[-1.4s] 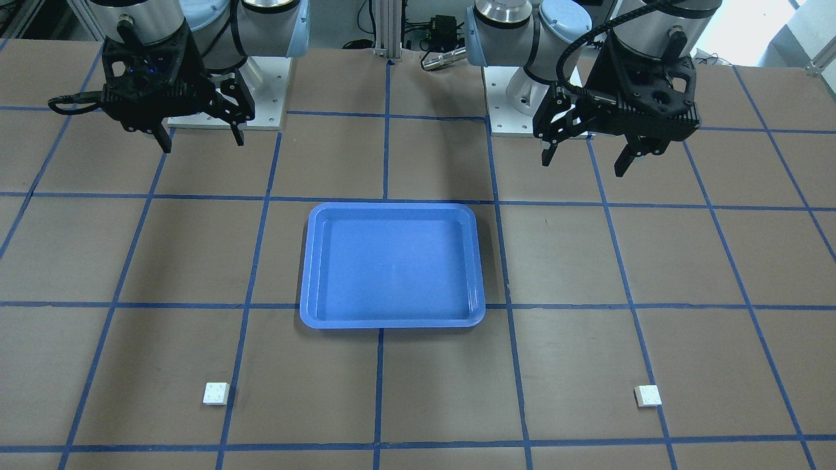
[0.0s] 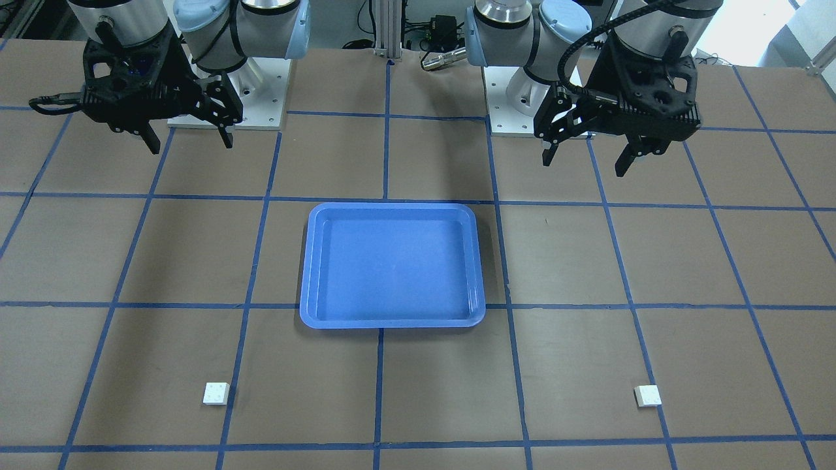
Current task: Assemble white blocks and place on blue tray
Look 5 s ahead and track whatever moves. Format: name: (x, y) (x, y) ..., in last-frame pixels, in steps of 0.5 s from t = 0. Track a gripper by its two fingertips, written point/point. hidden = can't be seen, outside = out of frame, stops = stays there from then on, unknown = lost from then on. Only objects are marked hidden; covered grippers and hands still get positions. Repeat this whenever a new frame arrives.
white block: (647, 396) (647, 396) (647, 396) (647, 396) (647, 396) (647, 396) (647, 396) (639, 393) (623, 387) (607, 381) (554, 350)
robot's left gripper: (613, 173)/(547, 164) (615, 179)/(550, 170) (653, 228)/(592, 222) (661, 315)/(605, 313) (684, 372)/(632, 375) (679, 402)/(630, 405) (665, 389)/(619, 392) (654, 387)/(621, 389) (649, 391)/(631, 392) (634, 384)/(616, 383) (554, 341)/(535, 339)
robot's right gripper: (229, 146)/(163, 151) (229, 146)/(163, 151) (229, 147)/(162, 151) (218, 163)/(153, 170) (188, 208)/(123, 225) (182, 256)/(117, 277) (177, 288)/(114, 314) (164, 320)/(105, 352) (167, 337)/(112, 374) (170, 337)/(120, 379) (173, 336)/(131, 385)

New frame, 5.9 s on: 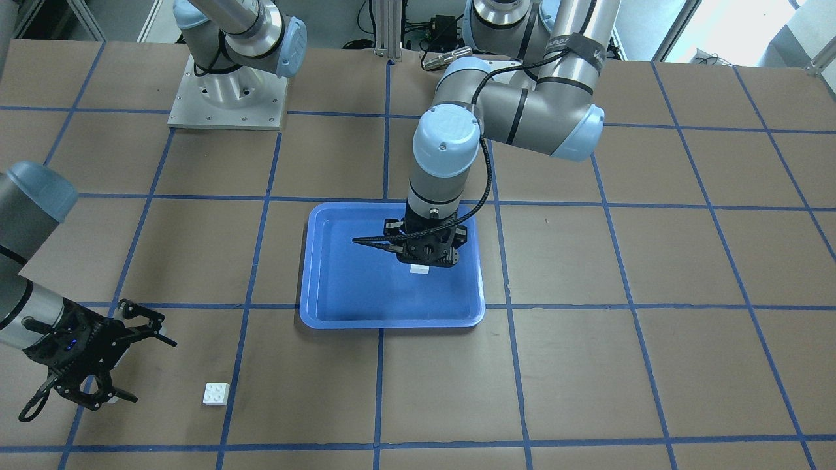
white block: (216, 393) (216, 393) (216, 393) (216, 393) (216, 393) (216, 393) (216, 393) (216, 393) (216, 391) (229, 375) (261, 339)
robot's left gripper: (425, 258)/(408, 257) (413, 257)/(397, 255) (414, 258)/(397, 256) (415, 259)/(398, 258) (423, 258)/(391, 256) (436, 259)/(391, 256) (442, 267)/(402, 264) (434, 270)/(425, 269) (435, 268)/(434, 268) (431, 268)/(431, 268) (426, 266)/(426, 266)
robot's right gripper: (175, 346)/(139, 397) (184, 348)/(156, 401) (194, 353)/(172, 406) (196, 360)/(175, 412) (207, 368)/(189, 419) (213, 371)/(197, 421) (224, 373)/(211, 418) (224, 375)/(213, 415) (224, 377)/(216, 405) (220, 378)/(213, 399) (231, 349)/(225, 370)

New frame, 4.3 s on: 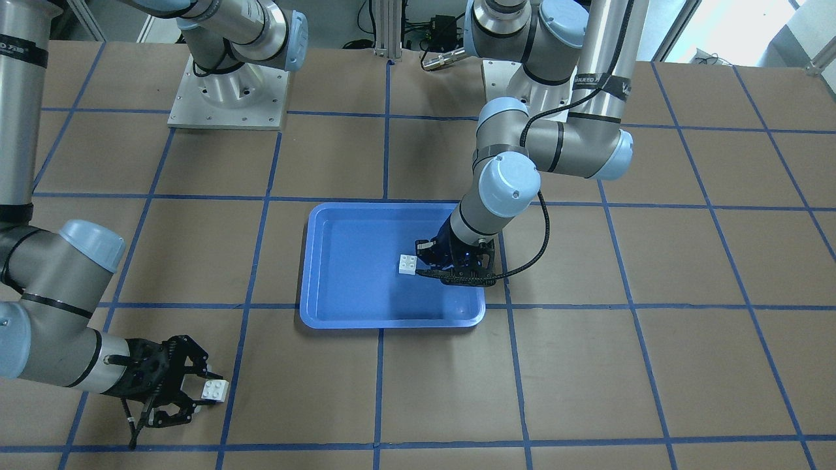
white block: (216, 390) (248, 354) (280, 318) (312, 286) (344, 275) (361, 271) (374, 270) (378, 269) (383, 268) stops
robot's left gripper: (432, 268)/(432, 268) (428, 267)/(428, 267) (420, 263)/(420, 263) stops
robot's right gripper: (221, 380)/(215, 402) (220, 365)/(214, 386) (263, 317)/(259, 338) (316, 278)/(313, 297) (347, 269)/(345, 286) (368, 259)/(366, 275) (376, 263)/(375, 279) (382, 261)/(381, 277) (387, 259)/(385, 274) stops

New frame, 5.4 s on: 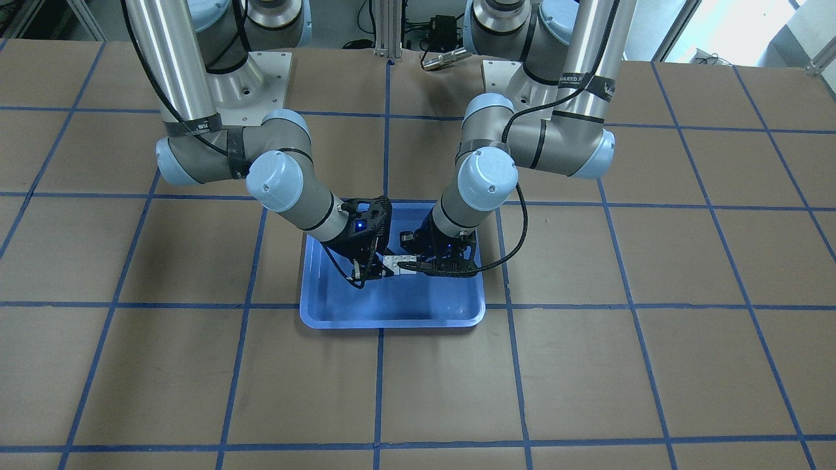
robot's left gripper: (418, 259)/(417, 259) (418, 259)/(417, 259) (418, 259)/(417, 259) (417, 259)/(417, 259) (417, 260)/(417, 260) (417, 260)/(417, 260) (429, 267)/(429, 267) (468, 265)/(464, 264) (510, 232)/(498, 232) (558, 196)/(504, 197) (585, 186)/(525, 183)
robot's right gripper: (392, 256)/(391, 272) (392, 251)/(390, 273) (391, 250)/(388, 278) (385, 244)/(378, 284) (343, 260)/(319, 303) (306, 273)/(257, 307) (271, 229)/(213, 238) (217, 156)/(154, 148) (219, 151)/(158, 142) (228, 167)/(166, 160) (227, 168)/(164, 161)

